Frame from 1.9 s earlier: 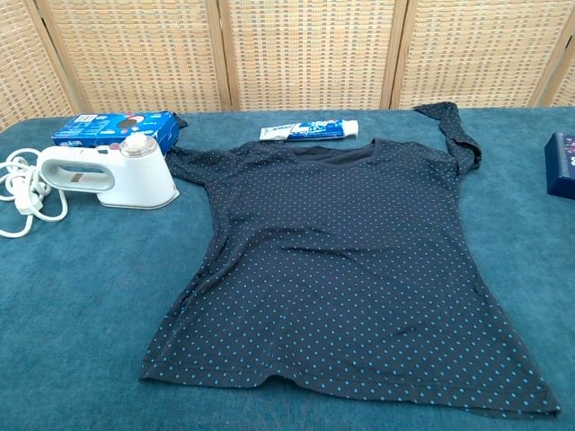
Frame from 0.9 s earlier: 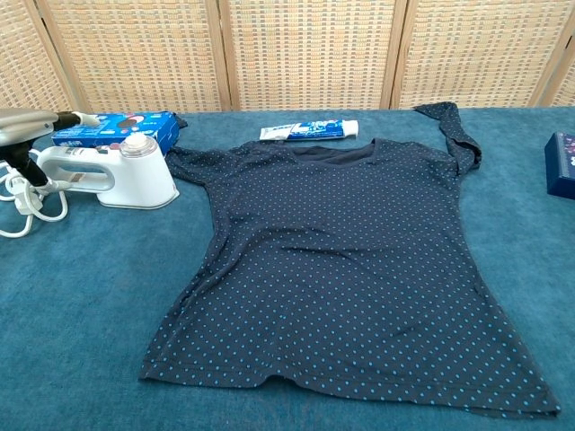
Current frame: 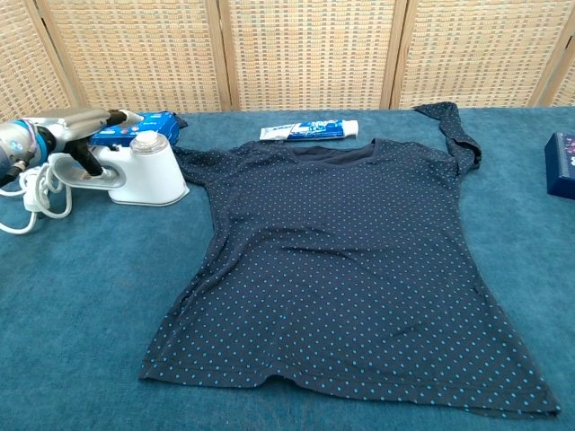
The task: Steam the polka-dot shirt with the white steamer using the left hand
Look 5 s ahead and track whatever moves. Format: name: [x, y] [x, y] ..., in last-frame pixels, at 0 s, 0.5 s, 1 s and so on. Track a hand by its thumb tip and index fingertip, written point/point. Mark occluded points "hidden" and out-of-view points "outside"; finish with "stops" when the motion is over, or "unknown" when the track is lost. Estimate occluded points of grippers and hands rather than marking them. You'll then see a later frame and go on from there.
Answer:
white handheld steamer: [125, 171] [129, 170] [130, 167] [126, 161] [119, 157] [126, 145] [179, 114] [253, 145] [292, 175] [308, 191] [323, 209]
left robot hand: [117, 174]/[143, 119] [119, 171]/[144, 117] [120, 166]/[144, 112] [118, 161]/[131, 131] [110, 158]/[117, 133] [115, 146]/[125, 120] [167, 116]/[177, 88] [242, 144]/[253, 118] [280, 174]/[290, 149] [294, 191]/[305, 167] [308, 205]/[322, 183]

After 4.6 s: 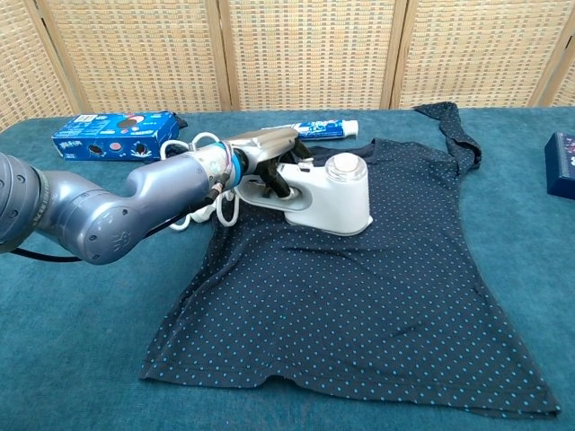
white handheld steamer: [311, 193] [327, 213] [345, 242] [358, 280] [351, 291] [310, 257] [304, 262] [307, 283] [301, 301] [259, 265] [266, 285]
left robot hand: [296, 193]/[307, 170] [311, 208]/[326, 186] [326, 233]/[346, 211] [334, 265]/[362, 246] [325, 275]/[355, 256] [291, 245]/[316, 227] [282, 251]/[310, 233] [281, 270]/[313, 252] [274, 285]/[309, 268] [236, 254]/[267, 238] [240, 273]/[273, 256]

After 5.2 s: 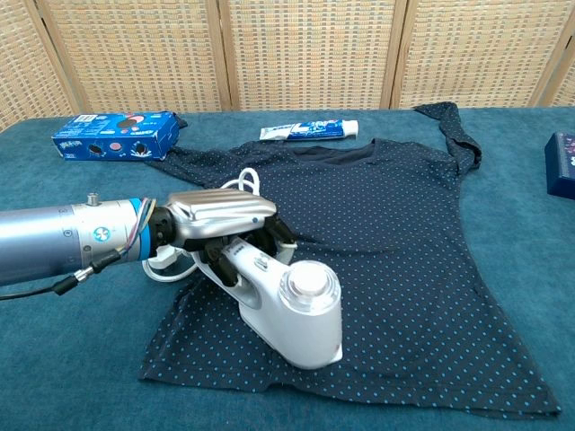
white handheld steamer: [273, 296] [280, 314] [233, 284] [228, 299] [220, 321] [185, 276] [139, 174] [99, 132] [99, 152] [119, 170] [121, 170]
left robot hand: [245, 284]/[279, 267] [252, 299]/[288, 280] [205, 272]/[239, 253] [198, 286]/[234, 266] [187, 306]/[226, 284] [156, 266]/[190, 241] [118, 171]/[142, 142] [86, 133]/[98, 107] [90, 154]/[97, 119] [113, 174]/[128, 103] [104, 163]/[123, 81]

